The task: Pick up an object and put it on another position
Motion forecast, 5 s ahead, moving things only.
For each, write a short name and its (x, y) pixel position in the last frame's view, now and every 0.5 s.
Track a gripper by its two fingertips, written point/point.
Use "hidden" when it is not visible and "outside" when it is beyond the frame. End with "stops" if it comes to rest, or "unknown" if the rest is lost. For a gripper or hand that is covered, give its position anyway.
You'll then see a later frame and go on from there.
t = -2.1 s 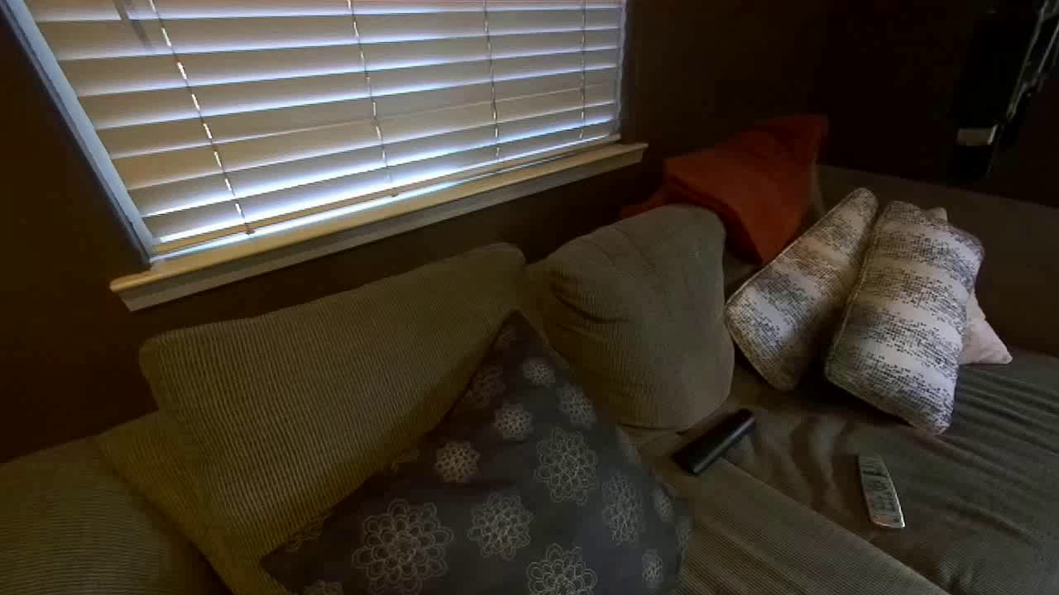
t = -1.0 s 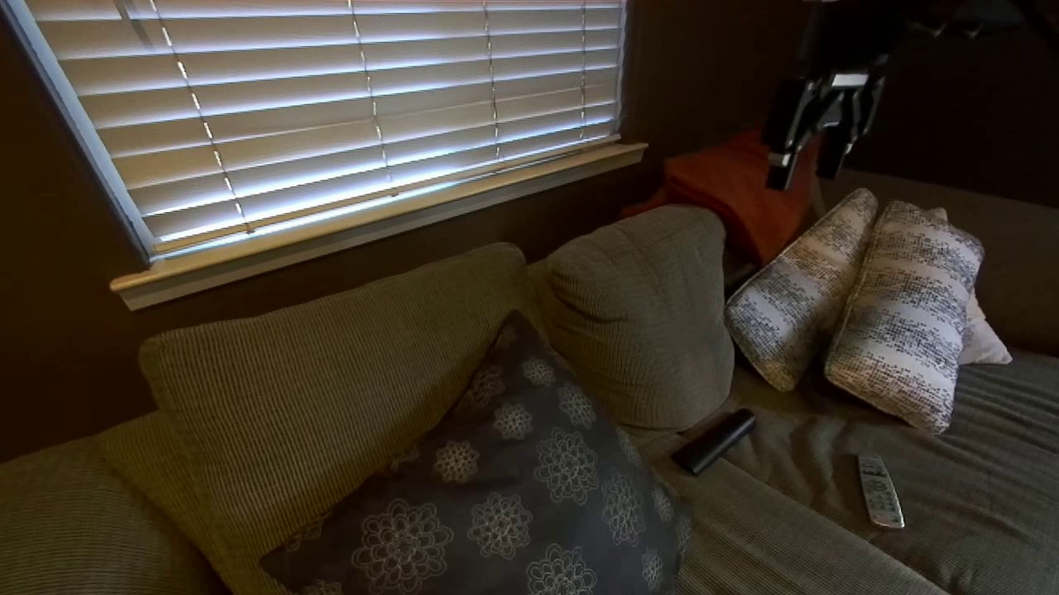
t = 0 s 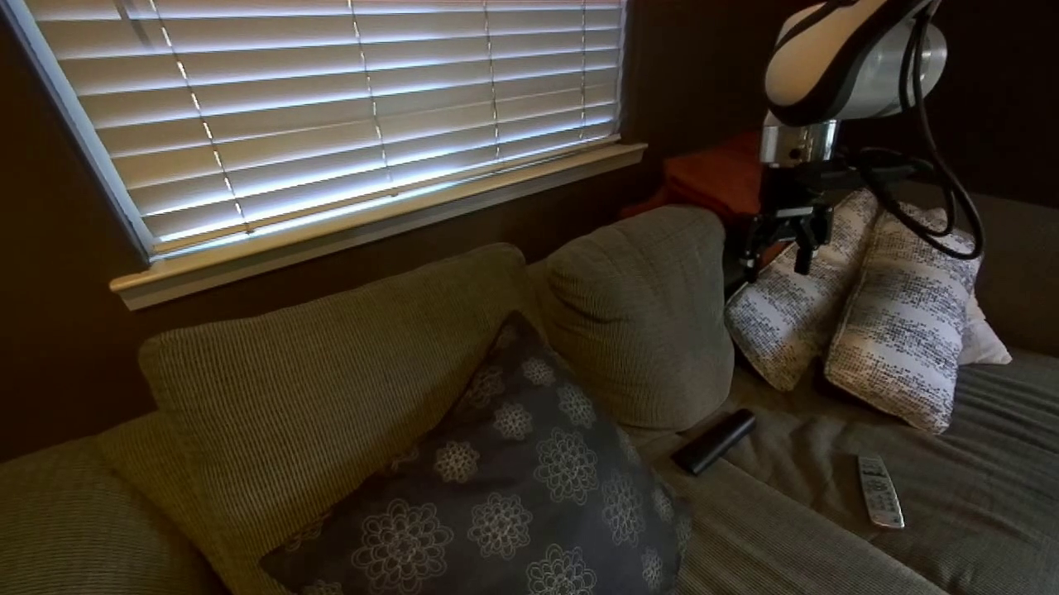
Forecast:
gripper: (801, 272)/(753, 281) (802, 276)/(754, 283) (795, 275)/(745, 280) (773, 318)/(723, 315) (765, 356)/(718, 355) (771, 384)/(723, 381) (771, 386)/(723, 381) (777, 404)/(731, 403) (761, 420)/(718, 418) (750, 425)/(705, 422) (752, 425)/(708, 421)

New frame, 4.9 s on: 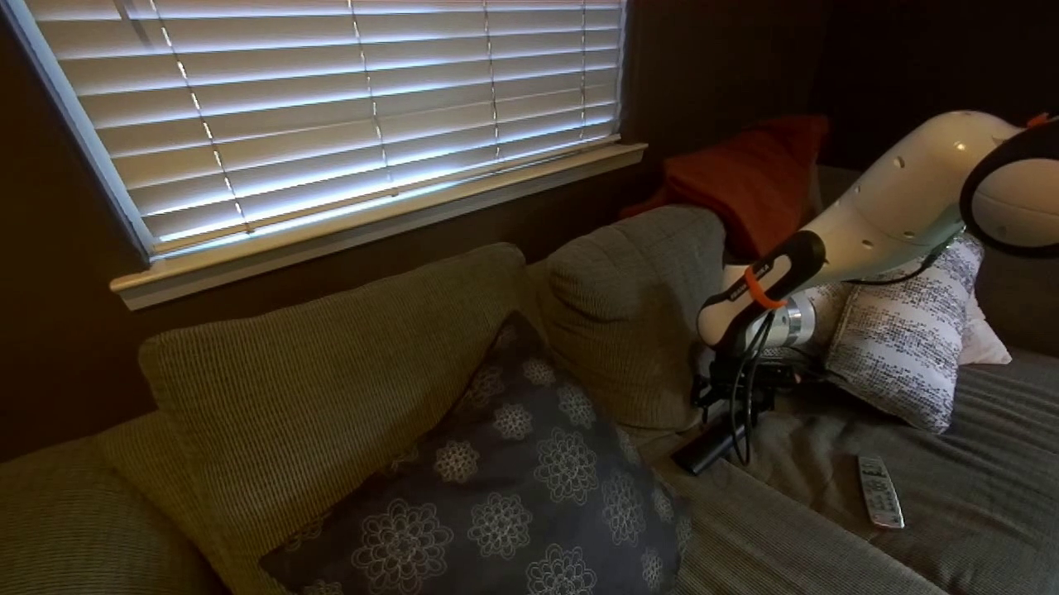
gripper: (753, 426)/(708, 423) (754, 426)/(710, 423) (755, 426)/(711, 420) (759, 429)/(715, 422) (760, 434)/(715, 422) (760, 441)/(723, 428) (768, 441)/(727, 426) (771, 437)/(726, 421) (770, 437)/(726, 422) (795, 452)/(749, 438) (807, 455)/(761, 441)

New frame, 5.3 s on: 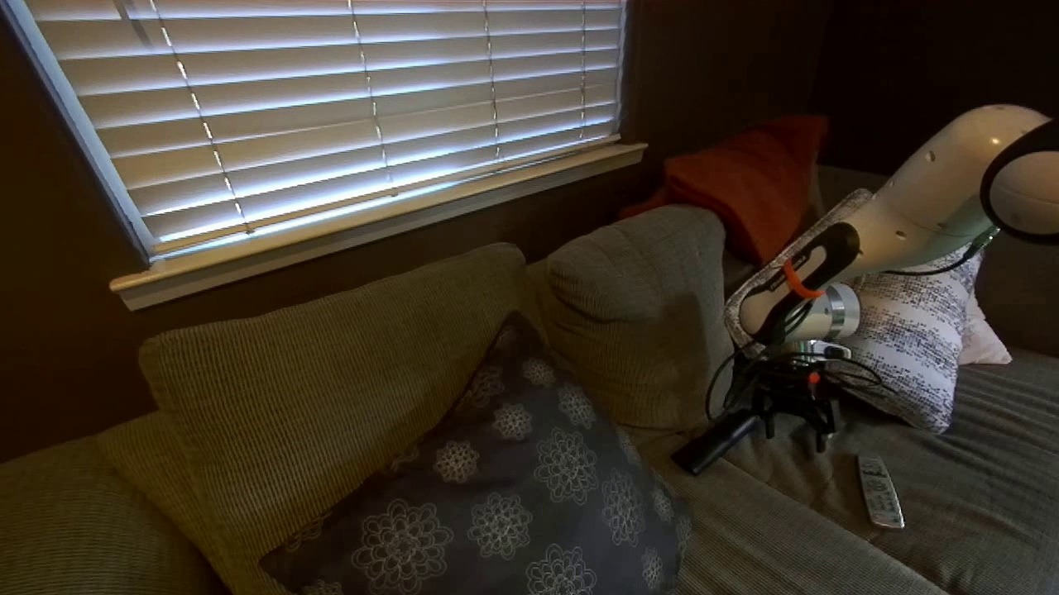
silver remote control: (880, 491) (880, 491) (880, 491) (878, 491) (870, 493) (870, 491) (872, 491) (869, 466) (865, 438) (865, 405) (875, 370)
gripper: (822, 451)/(776, 439) (883, 436)/(830, 435) (891, 437)/(838, 437) (917, 454)/(861, 455) (915, 464)/(859, 460) (916, 476)/(859, 469) (900, 480)/(866, 474) (891, 474)/(863, 470) (870, 424)/(844, 425) (857, 375)/(832, 383) (851, 308)/(828, 321)

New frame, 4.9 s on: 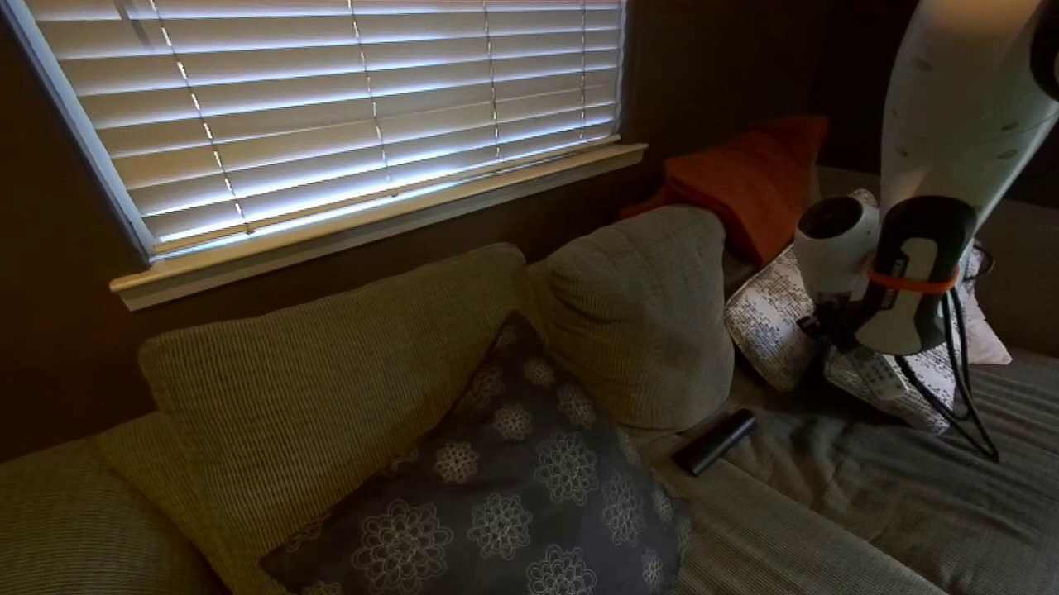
silver remote control: (875, 370) hidden hidden (810, 273) (776, 236) (761, 207) (742, 198) (723, 191) (704, 184) (689, 178) (674, 175)
gripper: (853, 325)/(830, 336) (825, 277)/(806, 296) (813, 268)/(795, 287) (773, 236)/(758, 256) (741, 207)/(729, 226) (731, 177)/(718, 195) (723, 180)/(711, 197) (699, 172)/(687, 188) (679, 157)/(667, 171) (664, 148)/(652, 160) (652, 153)/(640, 164)

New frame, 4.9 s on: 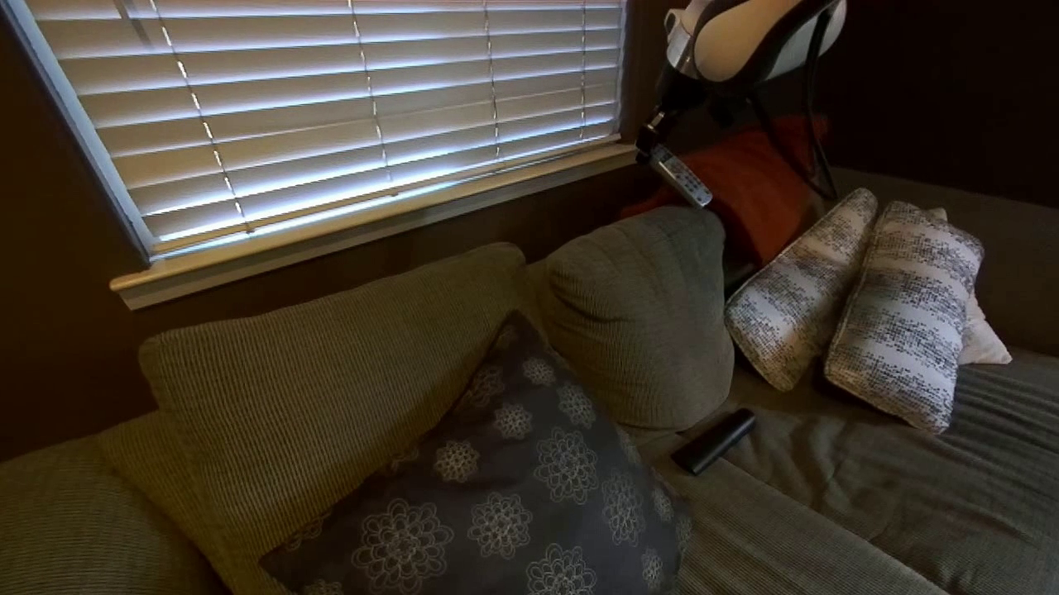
silver remote control: (675, 172) (665, 194) (665, 197) (654, 207) (644, 217) (634, 224) (622, 222) (620, 226) stops
gripper: (654, 150)/(642, 161) (647, 177)/(635, 188) (646, 180)/(635, 191) (633, 190)/(621, 200) (625, 201)/(614, 212) (616, 209)/(605, 219) (604, 203)/(592, 213) (602, 216)/(589, 226) (604, 217)/(588, 229) (610, 210)/(583, 229) (620, 188)/(592, 205)

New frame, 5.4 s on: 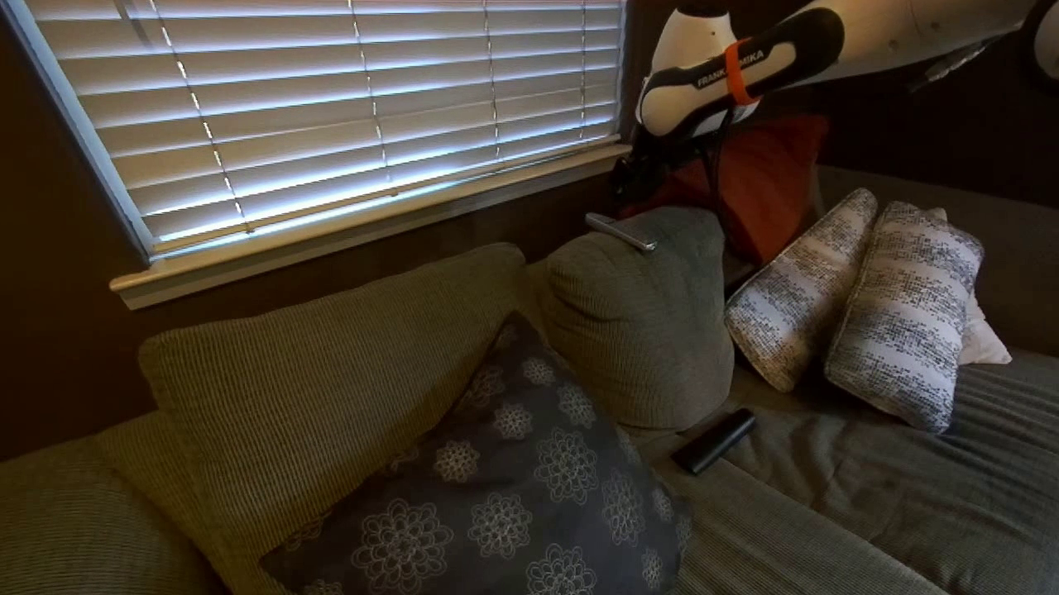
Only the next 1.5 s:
gripper: (646, 181)/(618, 198) (650, 194)/(625, 208) (659, 193)/(631, 205) (675, 186)/(646, 199)

